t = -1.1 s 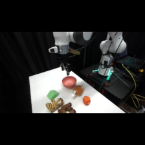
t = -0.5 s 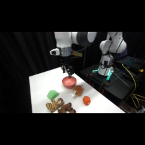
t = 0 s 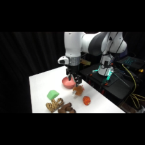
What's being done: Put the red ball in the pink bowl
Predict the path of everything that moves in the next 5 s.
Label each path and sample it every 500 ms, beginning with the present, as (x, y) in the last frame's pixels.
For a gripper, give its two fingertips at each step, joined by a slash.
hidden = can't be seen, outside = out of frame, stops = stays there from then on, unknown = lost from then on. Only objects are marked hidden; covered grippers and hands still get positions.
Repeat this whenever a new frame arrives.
red ball: (87, 101) (87, 101) (87, 101) (87, 101) (87, 102) (86, 100) (81, 89) (75, 77) (71, 72) (71, 74) (71, 77)
gripper: (70, 80)/(77, 87) (77, 86)/(84, 92) (83, 91)/(91, 97) (84, 95)/(89, 99) (86, 100)/(88, 102) (85, 98)/(86, 100) (80, 88)/(82, 89) (74, 76)/(75, 77) (70, 71)/(71, 72) (71, 73)/(72, 75) (70, 75)/(71, 77)

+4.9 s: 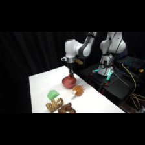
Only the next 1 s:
red ball: (71, 77) (69, 79) (68, 82)
gripper: (70, 76)/(71, 77) (68, 73)/(70, 76) (65, 71)/(68, 75)

